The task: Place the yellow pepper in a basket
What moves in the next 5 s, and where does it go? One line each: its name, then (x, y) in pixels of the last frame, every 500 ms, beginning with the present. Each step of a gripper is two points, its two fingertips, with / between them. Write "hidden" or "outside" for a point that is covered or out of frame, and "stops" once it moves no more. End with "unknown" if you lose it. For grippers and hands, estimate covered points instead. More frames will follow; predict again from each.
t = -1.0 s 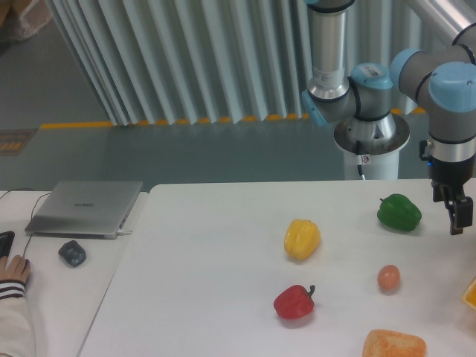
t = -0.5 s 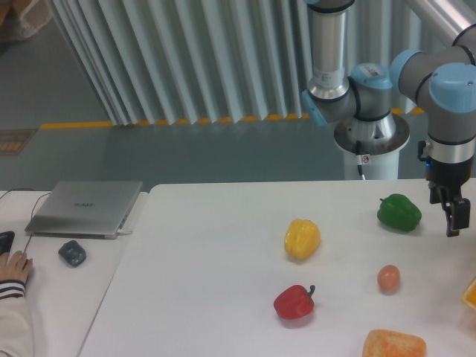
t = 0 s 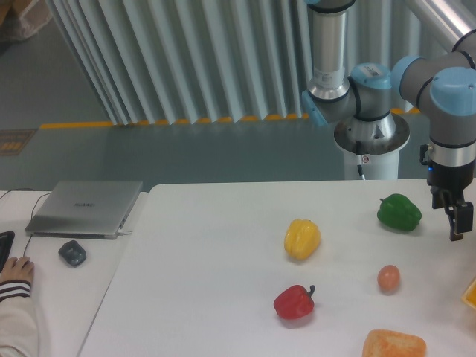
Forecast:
gripper: (457, 238)/(440, 209) (452, 242)/(429, 214) (439, 243)/(404, 220) (388, 245)/(347, 231) (354, 237)/(315, 227) (319, 239)/(286, 226) (326, 237)/(296, 224) (313, 238)/(286, 223) (313, 239)/(286, 224) (315, 242)/(289, 227) (316, 245)/(290, 230)

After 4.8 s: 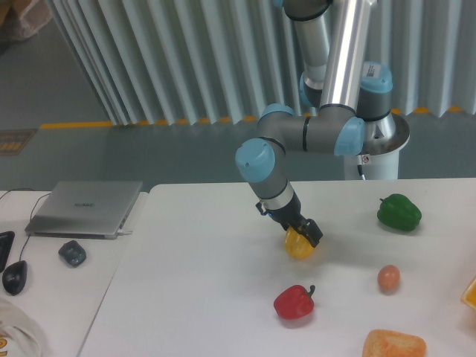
yellow bell pepper: (302, 239) (304, 241) (308, 236) (333, 237) (375, 242) hidden hidden hidden hidden hidden hidden
gripper: (315, 246)/(289, 230) (311, 244)/(298, 236) (311, 238)/(299, 231) (327, 238)/(314, 229) (383, 246)/(368, 235) (454, 249)/(436, 239) outside outside outside outside outside

